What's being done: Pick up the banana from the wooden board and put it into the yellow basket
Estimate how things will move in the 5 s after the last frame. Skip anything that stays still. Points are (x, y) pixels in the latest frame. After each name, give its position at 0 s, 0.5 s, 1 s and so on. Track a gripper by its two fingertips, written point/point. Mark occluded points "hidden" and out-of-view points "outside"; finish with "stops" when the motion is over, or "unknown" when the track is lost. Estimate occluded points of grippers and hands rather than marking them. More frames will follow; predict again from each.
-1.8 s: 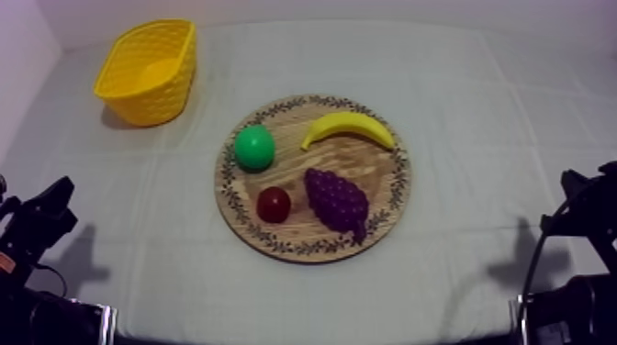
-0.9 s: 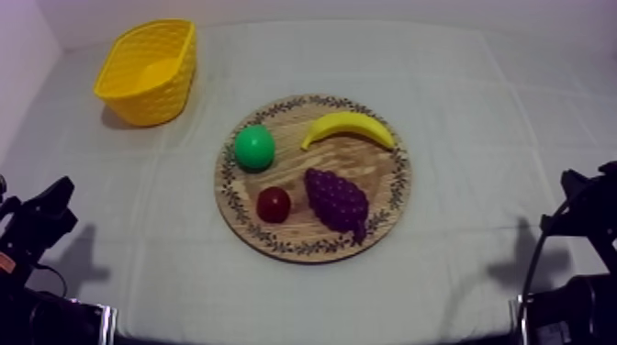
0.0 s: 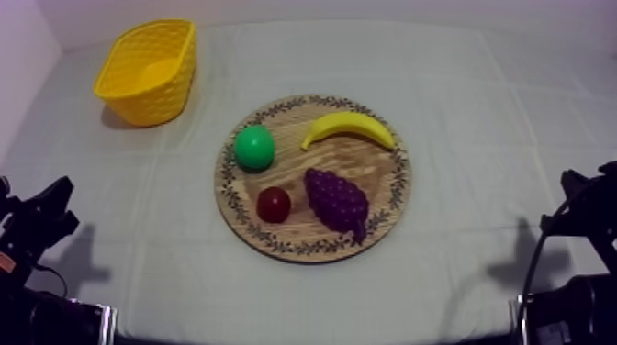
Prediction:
robot's left gripper: (70, 183)/(70, 183) (74, 177)/(74, 177) (70, 112)/(70, 112) (135, 38)/(135, 38) (242, 45)/(242, 45) (298, 93)/(299, 93) (292, 93)/(323, 125) (287, 95)/(334, 144) (301, 92)/(341, 141) (313, 101)/(343, 145) (322, 112)/(341, 138)

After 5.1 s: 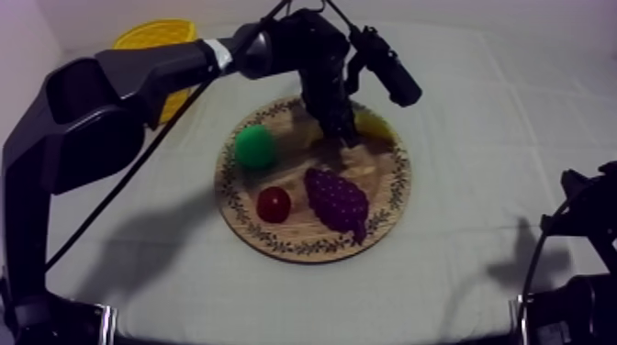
yellow banana: (350, 125) (348, 105) (261, 14) (148, 35) (145, 59) (147, 68) (149, 77) stops
robot's left gripper: (324, 116)/(337, 135) (321, 103)/(332, 117) (236, 21)/(251, 33) (129, 42)/(144, 48) (127, 67)/(142, 71) (132, 69)/(148, 73) (131, 68)/(144, 72) (110, 64)/(112, 64) (79, 99)/(80, 99) (67, 180)/(67, 180) (70, 185)/(70, 185)

